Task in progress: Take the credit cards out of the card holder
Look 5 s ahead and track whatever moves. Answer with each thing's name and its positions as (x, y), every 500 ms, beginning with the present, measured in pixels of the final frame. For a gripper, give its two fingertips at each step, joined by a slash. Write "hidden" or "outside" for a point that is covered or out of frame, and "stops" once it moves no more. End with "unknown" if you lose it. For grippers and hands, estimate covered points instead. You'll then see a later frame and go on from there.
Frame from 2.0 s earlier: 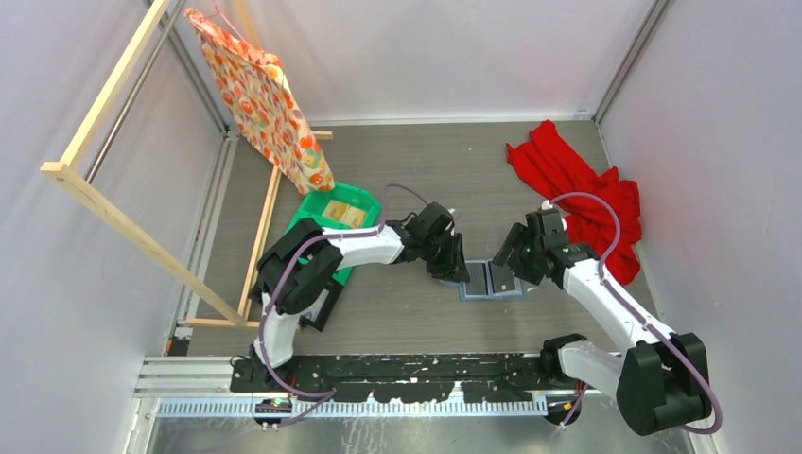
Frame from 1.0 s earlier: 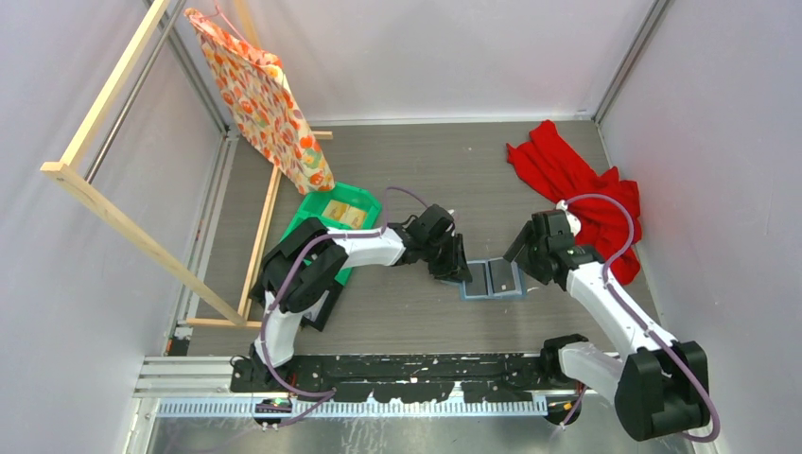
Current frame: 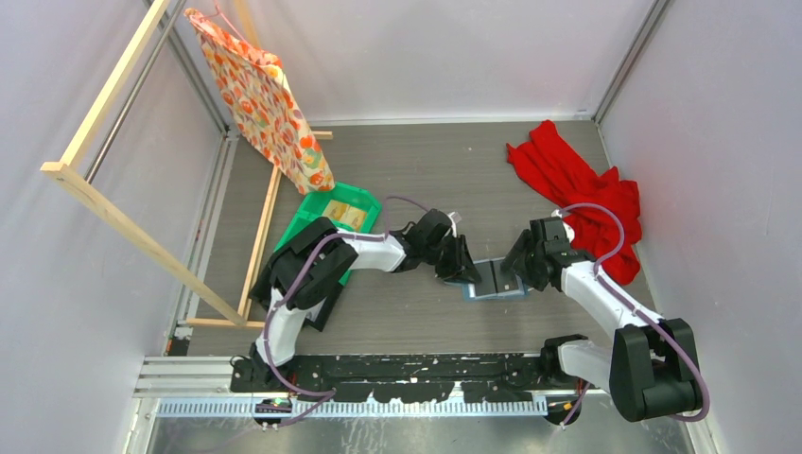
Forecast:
blue card holder: (496, 278) (499, 278) (500, 279) (500, 280) (500, 281) (500, 281) (500, 281) (506, 281) (513, 282) stops
robot's left gripper: (475, 281)/(480, 279) (479, 282)/(483, 280) (481, 281)/(485, 279) (480, 279)/(484, 278) (476, 267)/(480, 266) (473, 273)/(476, 272) (475, 280)/(479, 279) (487, 278)/(491, 277) (498, 270)/(501, 269) stops
robot's right gripper: (503, 265)/(523, 279) (505, 258)/(525, 272) (487, 266)/(506, 278) (488, 262)/(506, 276) (483, 262)/(498, 278) (492, 265)/(508, 282) (496, 267)/(514, 282) (497, 267)/(515, 283) (502, 268)/(520, 283) (513, 272)/(523, 285) (520, 276)/(525, 284)

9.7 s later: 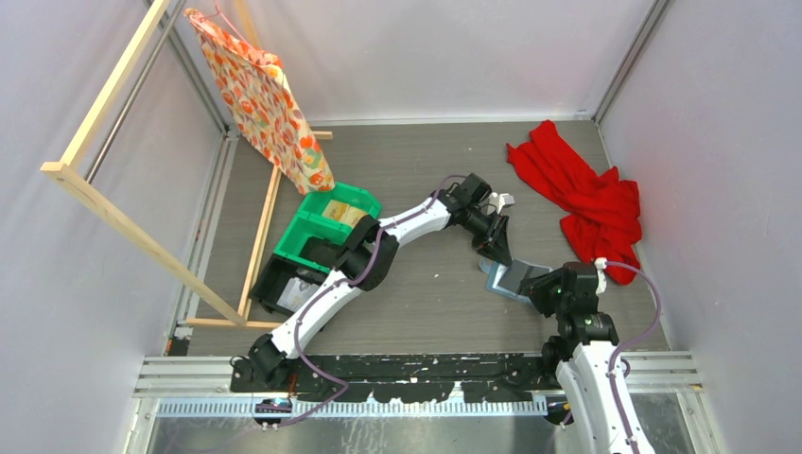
robot's right gripper: (523, 282)/(527, 290) (526, 271)/(535, 286) (528, 265)/(536, 279) (529, 255)/(535, 272) (529, 257)/(534, 276) (526, 264)/(529, 277) (527, 275)/(528, 276) (529, 277)/(529, 278) (531, 280)/(531, 280) (538, 271)/(543, 286) (566, 272)/(576, 296)

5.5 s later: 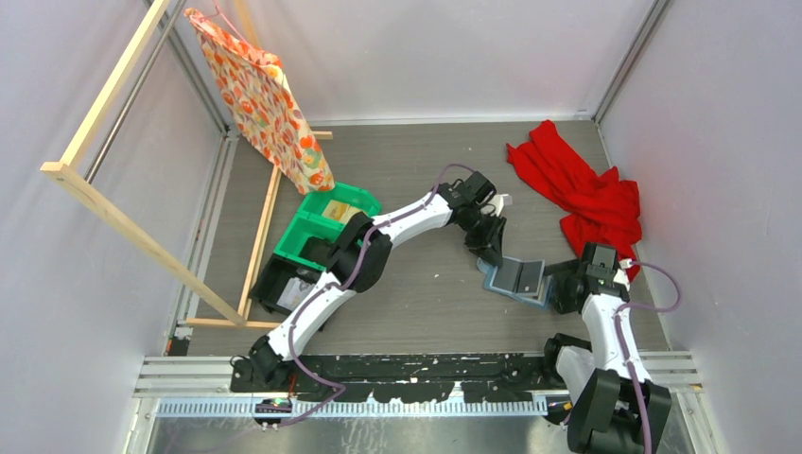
blue card holder: (516, 278) (508, 274) (493, 268) (494, 270) (493, 271) (495, 273) (497, 276) (503, 278) (508, 280) stops
robot's left gripper: (496, 266)/(502, 267) (487, 262)/(491, 262) (475, 252)/(480, 252) (475, 252)/(480, 253) (475, 253)/(480, 253) (475, 254)/(479, 254) (478, 258)/(478, 258) (481, 262)/(481, 262) stops
robot's right gripper: (544, 274)/(551, 298) (537, 269)/(541, 291) (514, 270)/(520, 291) (529, 262)/(538, 282) (492, 251)/(503, 269) (488, 254)/(499, 271) (492, 254)/(505, 272) (493, 255)/(507, 273) (494, 264)/(512, 280) (490, 268)/(508, 284) (487, 271)/(506, 286)

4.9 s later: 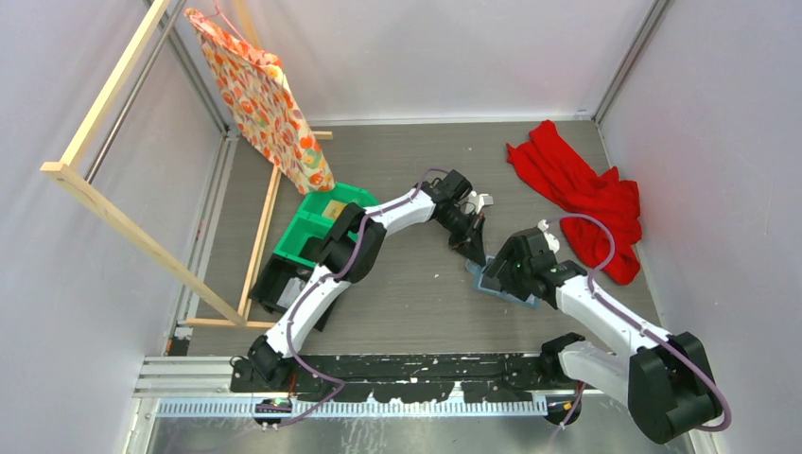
blue card holder: (509, 281) (509, 279) (508, 278) (507, 278) (506, 278) (506, 278) (507, 278) (502, 276) (490, 271) (466, 260) (459, 257)
robot's left gripper: (484, 267)/(485, 267) (484, 267)/(484, 267) (484, 267)/(484, 267) (484, 267)/(484, 267) (484, 267)/(484, 267) (483, 266)/(483, 266) (482, 264)/(482, 264) (480, 264)/(480, 264) (467, 257)/(469, 257) (444, 249)/(452, 250) (415, 238)/(421, 239)
robot's right gripper: (487, 272)/(506, 287) (494, 271)/(506, 287) (500, 271)/(506, 282) (508, 278)/(508, 280) (509, 276)/(510, 276) (513, 271)/(513, 271) (516, 268)/(516, 268) (510, 272)/(515, 281) (517, 276)/(523, 285) stops

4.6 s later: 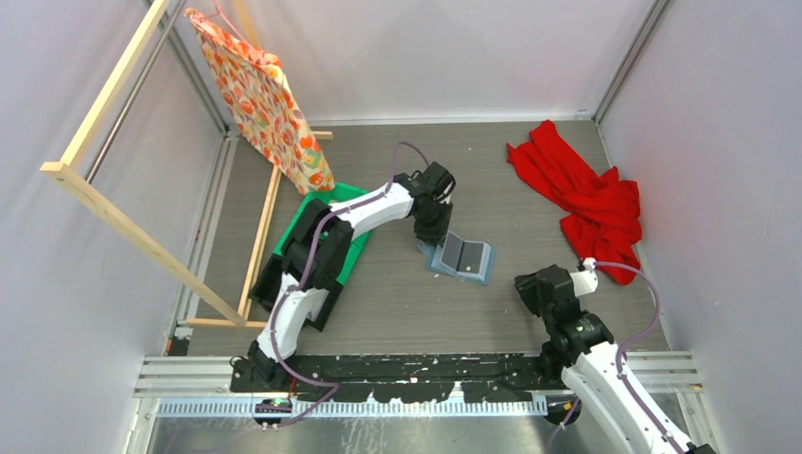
blue card holder: (460, 257) (459, 257) (459, 257) (459, 257) (463, 259) (470, 262) (477, 264) (482, 265) (483, 265) (485, 267) (493, 271)
robot's left gripper: (436, 244)/(443, 245) (412, 237)/(419, 238) (437, 242)/(445, 242) (432, 249)/(440, 248) (436, 250)/(444, 249) (446, 253)/(450, 252) (453, 255)/(454, 255) (459, 257)/(459, 257) (461, 257)/(461, 257) (469, 261)/(469, 261) (477, 263)/(477, 263)
robot's right gripper: (517, 279)/(523, 288) (517, 278)/(523, 288) (511, 278)/(518, 287) (492, 251)/(503, 263) (461, 240)/(473, 251) (463, 239)/(475, 251) (473, 246)/(486, 258) (500, 252)/(514, 265) (505, 261)/(513, 270) (506, 262)/(515, 271) (510, 257)/(521, 270)

